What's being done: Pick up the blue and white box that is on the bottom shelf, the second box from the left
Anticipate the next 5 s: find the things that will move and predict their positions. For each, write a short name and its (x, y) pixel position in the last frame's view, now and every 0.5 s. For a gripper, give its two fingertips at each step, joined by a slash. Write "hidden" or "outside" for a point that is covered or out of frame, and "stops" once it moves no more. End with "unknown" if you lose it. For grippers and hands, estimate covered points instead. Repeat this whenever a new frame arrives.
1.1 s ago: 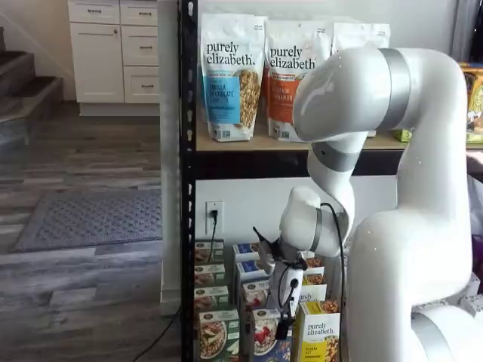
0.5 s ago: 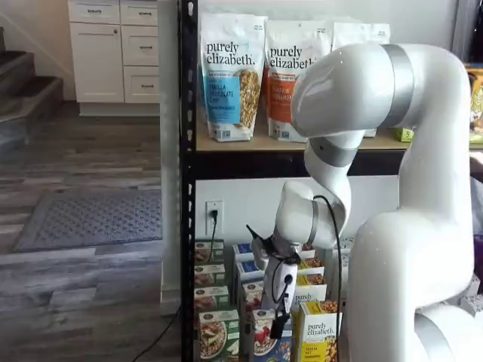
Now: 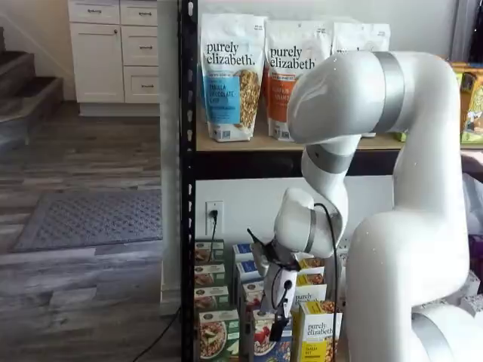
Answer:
white robot gripper with black fingers: (275, 340)/(280, 327) (272, 340)/(278, 327) (272, 335)/(277, 322) (271, 332)/(276, 320) (270, 332)/(275, 320) (269, 333)/(274, 321) (269, 335)/(273, 324) (269, 337)/(274, 327) stops

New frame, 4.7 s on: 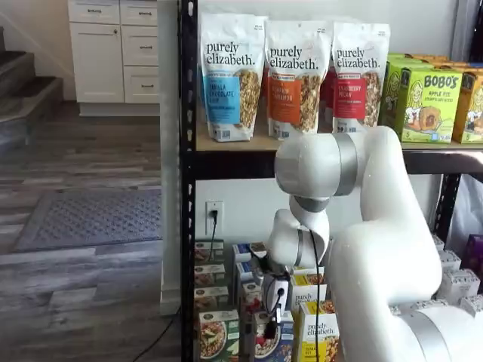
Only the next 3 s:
blue and white oatmeal box: (272, 342) (273, 344) (275, 351) (277, 358) (280, 358) (283, 344) (285, 333)
white robot gripper with black fingers: (269, 338)/(274, 330) (269, 339)/(275, 331) (270, 347)/(276, 338) (272, 353)/(278, 344) (275, 353)/(281, 344) (279, 340)/(284, 331) (281, 327)/(287, 319)

